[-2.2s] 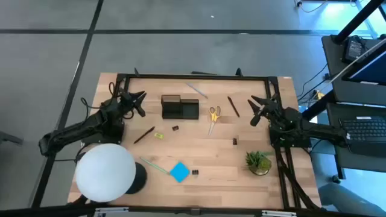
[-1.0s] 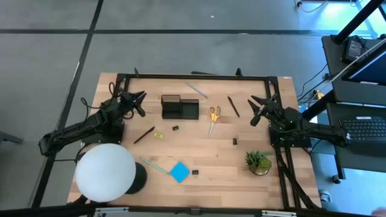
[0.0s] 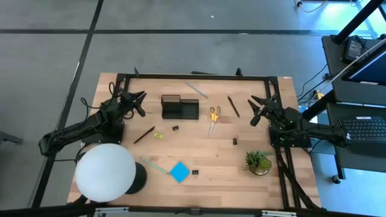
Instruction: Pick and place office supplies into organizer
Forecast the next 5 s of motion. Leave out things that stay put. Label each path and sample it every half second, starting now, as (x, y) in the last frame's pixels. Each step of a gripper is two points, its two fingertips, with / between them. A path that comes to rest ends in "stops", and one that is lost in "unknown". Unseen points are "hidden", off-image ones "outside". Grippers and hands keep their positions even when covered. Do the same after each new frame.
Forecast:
robot's left gripper: (145, 92)/(146, 93) (145, 92)/(146, 93) (145, 92)/(146, 93) (145, 92)/(146, 93) (145, 92)/(146, 93) (145, 92)/(146, 93) (145, 92)/(146, 93) (145, 92)/(146, 93) (152, 101)/(154, 107) (156, 105)/(158, 112) (162, 109)/(164, 116)

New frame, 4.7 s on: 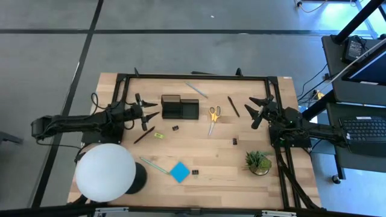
black binder clip: (176, 128) (176, 128) (176, 128) (176, 128) (176, 128) (176, 128) (176, 127) (178, 126) (178, 120) (175, 113) (173, 113)
robot's left gripper: (158, 105)/(160, 112) (166, 111)/(167, 118) (177, 118)/(177, 125) (181, 126)/(180, 132) (178, 126)/(178, 132) (178, 124)/(178, 130) (178, 126)/(178, 128) (179, 127)/(179, 127) (176, 117)/(176, 117) (173, 113)/(173, 113) (172, 113)/(172, 113)

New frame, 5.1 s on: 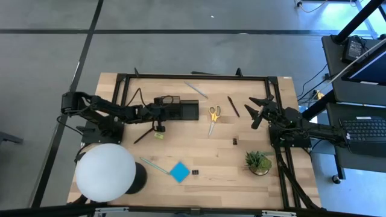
robot's left gripper: (172, 113)/(172, 113) (172, 111)/(172, 112) (174, 111)/(175, 115) (175, 117)/(175, 122) (158, 121)/(160, 126) (149, 127)/(151, 131) (150, 128)/(153, 132) (152, 129)/(155, 133) (152, 128)/(153, 131) (152, 127)/(153, 129) (154, 126)/(155, 128)

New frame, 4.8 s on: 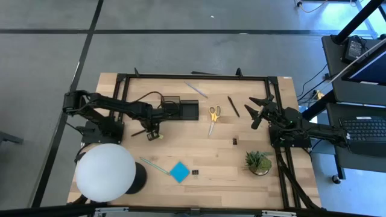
black pen: (144, 131) (154, 128) (163, 108) (170, 98) (173, 98) (172, 100) stops
robot's left gripper: (153, 127)/(153, 129) (163, 124)/(163, 125) (173, 103)/(173, 105) (174, 93)/(174, 94) (179, 97)/(179, 98) (178, 97)/(178, 98) (177, 96)/(178, 99) (177, 97)/(178, 102) (172, 121)/(171, 127) (165, 127)/(163, 133) (161, 133)/(159, 139)

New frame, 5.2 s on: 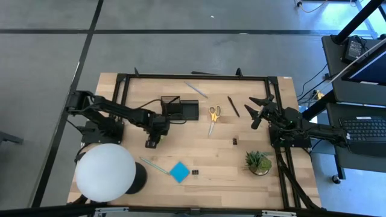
small lime green sharpener: (159, 136) (159, 136) (159, 136) hidden hidden hidden hidden hidden hidden hidden (172, 113)
robot's left gripper: (160, 134)/(159, 139) (160, 133)/(159, 138) (160, 134)/(159, 138) (163, 134)/(162, 137) (171, 121)/(170, 125) (171, 110)/(171, 114) (172, 111)/(172, 115) (173, 111)/(173, 114) (172, 109)/(172, 114) (182, 123)/(181, 128) (180, 147)/(177, 151)

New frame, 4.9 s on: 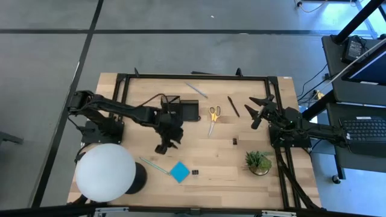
robot's left gripper: (180, 144)/(178, 148) (178, 158)/(175, 162) (175, 164)/(172, 168) (171, 169)/(168, 175) (170, 171)/(167, 176) (169, 168)/(167, 173) (171, 164)/(171, 165) (176, 151)/(175, 151) (182, 139)/(181, 140) (189, 115)/(189, 115) (187, 92)/(187, 93)

